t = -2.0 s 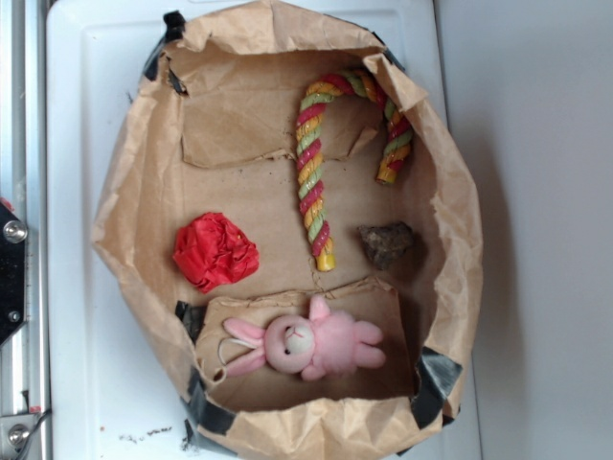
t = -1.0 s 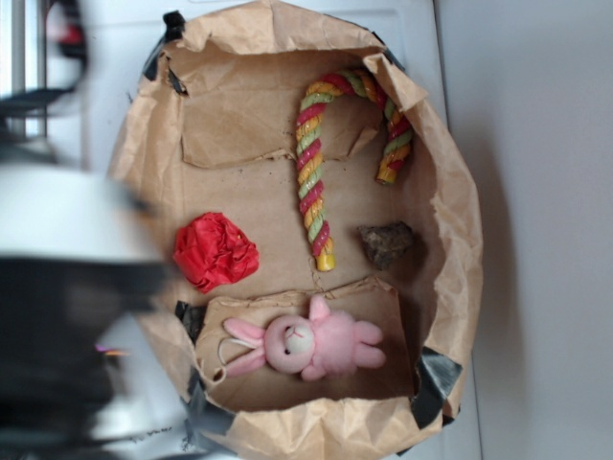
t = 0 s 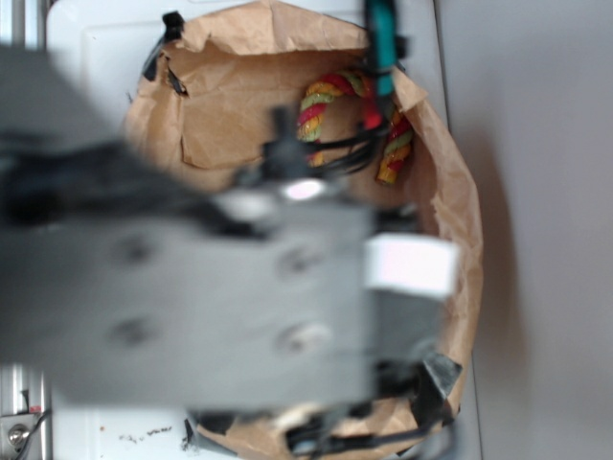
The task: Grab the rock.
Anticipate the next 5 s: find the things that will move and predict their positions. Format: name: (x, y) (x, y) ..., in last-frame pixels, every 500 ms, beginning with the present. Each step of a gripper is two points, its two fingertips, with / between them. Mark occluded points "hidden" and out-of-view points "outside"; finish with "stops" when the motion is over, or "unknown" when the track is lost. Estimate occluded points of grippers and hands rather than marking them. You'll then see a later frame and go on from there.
black robot gripper: (326, 196)/(326, 350) (354, 161)/(354, 302) (369, 158)/(369, 289) (370, 158)/(370, 289) (358, 166)/(358, 288) (351, 174)/(351, 287) (374, 174)/(374, 283) (381, 179)/(383, 286) (388, 186)/(391, 289) (399, 196)/(393, 295) (412, 206)/(397, 299)

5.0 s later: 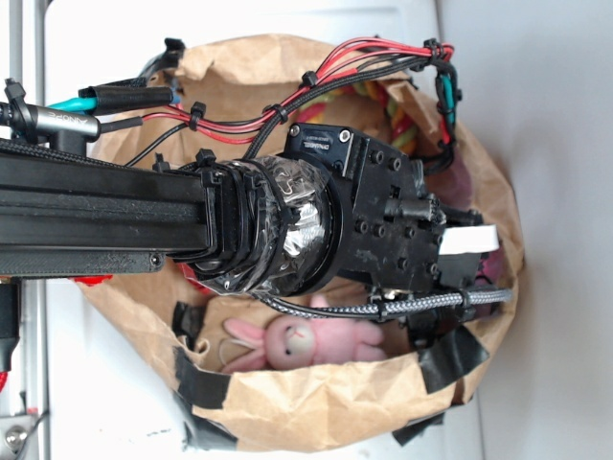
black robot gripper: (412, 206)/(397, 299) (400, 201)/(395, 293) (381, 187)/(391, 281) (376, 175)/(391, 271) (373, 172)/(384, 269) (356, 184)/(365, 277) (343, 192)/(351, 286) (339, 200)/(341, 293) (335, 209)/(330, 300) (338, 207)/(334, 293) (336, 222)/(333, 287)

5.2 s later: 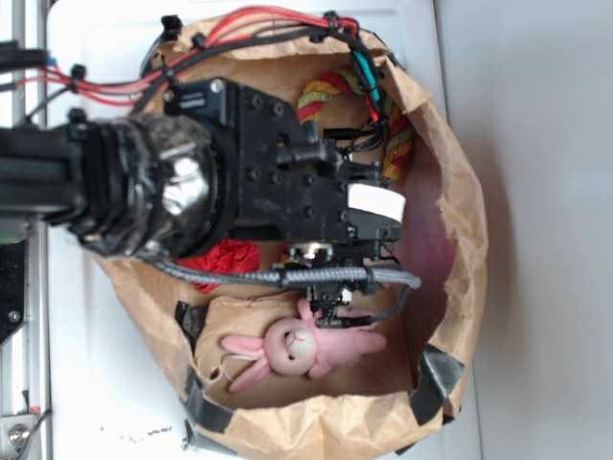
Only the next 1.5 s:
black robot gripper: (335, 230)/(332, 286) (334, 233)/(331, 284) (331, 236)/(326, 288) (328, 220)/(322, 277)

